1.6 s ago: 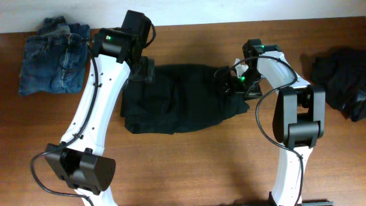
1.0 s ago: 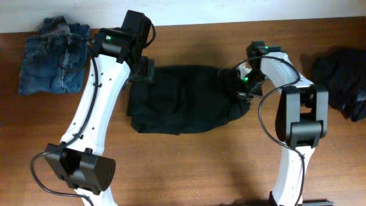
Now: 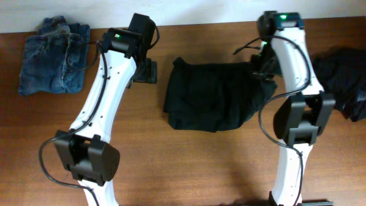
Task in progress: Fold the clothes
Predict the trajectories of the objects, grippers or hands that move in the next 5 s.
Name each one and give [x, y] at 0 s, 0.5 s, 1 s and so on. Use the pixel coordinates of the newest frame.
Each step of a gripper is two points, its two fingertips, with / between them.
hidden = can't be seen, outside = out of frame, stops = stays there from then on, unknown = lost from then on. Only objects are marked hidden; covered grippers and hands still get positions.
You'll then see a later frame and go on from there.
black garment: [217, 94] [211, 92] [209, 89] [223, 87] [230, 85] [220, 84] [195, 83] [202, 83] [235, 80] [208, 76] [195, 74]
robot's left gripper: [114, 75]/[144, 77] [91, 80]/[121, 77] [91, 87]/[119, 84] stops
robot's right gripper: [257, 83]/[259, 83] [225, 82]/[227, 82] [260, 74]/[261, 75] [280, 73]/[281, 73] [273, 70]/[274, 70] [251, 65]/[253, 65] [215, 65]/[217, 65] [240, 69]/[241, 69] [275, 65]/[279, 65] [228, 53]/[232, 54] [233, 62]/[234, 62]

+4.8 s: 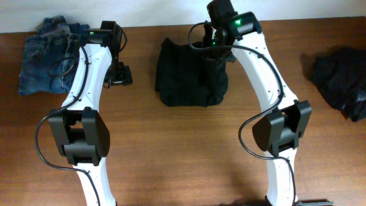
black garment: [192, 74] [201, 74] [211, 74] [220, 74] [221, 73] [217, 76] [201, 82] [201, 83] [201, 83] [181, 89] [180, 88]
robot's right gripper: [210, 57]/[211, 57] [274, 71]/[275, 71] [252, 56]/[254, 56] [180, 57]/[199, 59] [257, 42]/[259, 43] [222, 71]/[222, 71] [199, 81]/[199, 81] [200, 85]/[200, 85] [212, 64]/[214, 65] [178, 87]/[184, 89] [183, 84]/[183, 84]

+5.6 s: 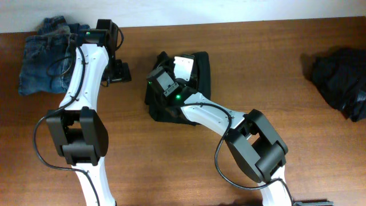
black garment: [179, 88] [179, 88] [179, 88] [179, 89] [179, 89] [179, 89] [179, 89] [184, 92] stops
robot's left gripper: [93, 85]/[121, 81] [93, 85]/[121, 80] [93, 85]/[121, 80] [93, 85]/[121, 80] [93, 85]/[121, 80] [93, 85]/[121, 80] [93, 85]/[121, 80] [93, 85]/[121, 80] [93, 85]/[121, 80] [94, 85]/[122, 81] [133, 87]/[154, 84]
robot's right gripper: [189, 70]/[189, 70] [183, 82]/[185, 82] [188, 58]/[188, 58] [200, 63]/[200, 63] [190, 56]/[190, 56] [187, 70]/[188, 70] [178, 79]/[178, 79] [196, 54]/[210, 58] [230, 81]/[258, 87] [220, 93]/[237, 99] [219, 93]/[235, 99]

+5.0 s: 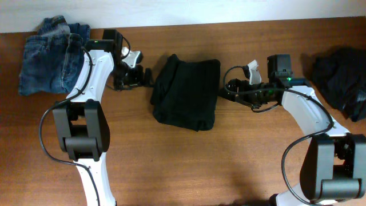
black garment: [186, 93] [186, 93] [187, 94] [190, 95] [191, 95] [168, 76] [139, 64] [105, 54] [70, 44] [47, 38] [43, 38]
robot's left gripper: [133, 87]/[154, 84] [147, 85]/[164, 84] [163, 91]/[177, 88] [172, 96]/[182, 94] [177, 96]/[177, 96] [159, 73]/[161, 73] [126, 63]/[128, 63] [88, 46]/[91, 46] [68, 46]/[71, 46] [24, 50]/[26, 49] [28, 46]/[30, 46]
robot's right gripper: [219, 93]/[235, 99] [219, 95]/[235, 101] [219, 95]/[235, 102] [219, 95]/[235, 102] [219, 96]/[235, 103] [219, 99]/[236, 105] [220, 99]/[237, 105] [220, 99]/[237, 105] [220, 100]/[237, 106] [221, 104]/[238, 111] [221, 105]/[239, 113]

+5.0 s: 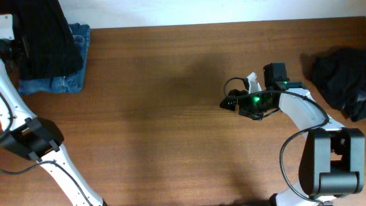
black garment: [43, 38] [39, 43] [36, 45] [34, 46] [35, 46] stops
robot's left gripper: [28, 46]/[30, 46] [21, 54]/[24, 53] outside/[19, 38] [8, 37]/[24, 29] [18, 18]/[25, 15] [30, 38]/[37, 35] [35, 44]/[42, 41] [32, 29]/[39, 26] [46, 41]/[53, 39] [24, 20]/[31, 18] [40, 35]/[42, 34]

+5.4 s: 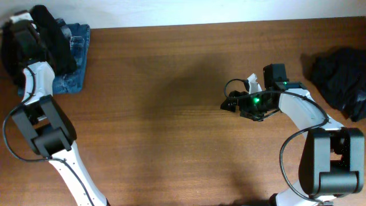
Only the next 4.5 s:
robot's left gripper: [26, 34]/[28, 33] [25, 58]/[25, 58] [20, 33]/[23, 32] [39, 37]/[43, 35] [36, 32]/[40, 30] [41, 39]/[45, 37] [30, 28]/[48, 23] [76, 33]/[105, 32] [107, 76]/[134, 76] [113, 95]/[138, 95]
robot's right gripper: [222, 107]/[240, 114] [223, 107]/[242, 114] [223, 108]/[242, 115] [223, 108]/[242, 115] [223, 108]/[242, 115] [223, 107]/[242, 114] [223, 107]/[242, 114] [257, 106]/[279, 118] [331, 110]/[345, 135] [310, 118]/[324, 142]

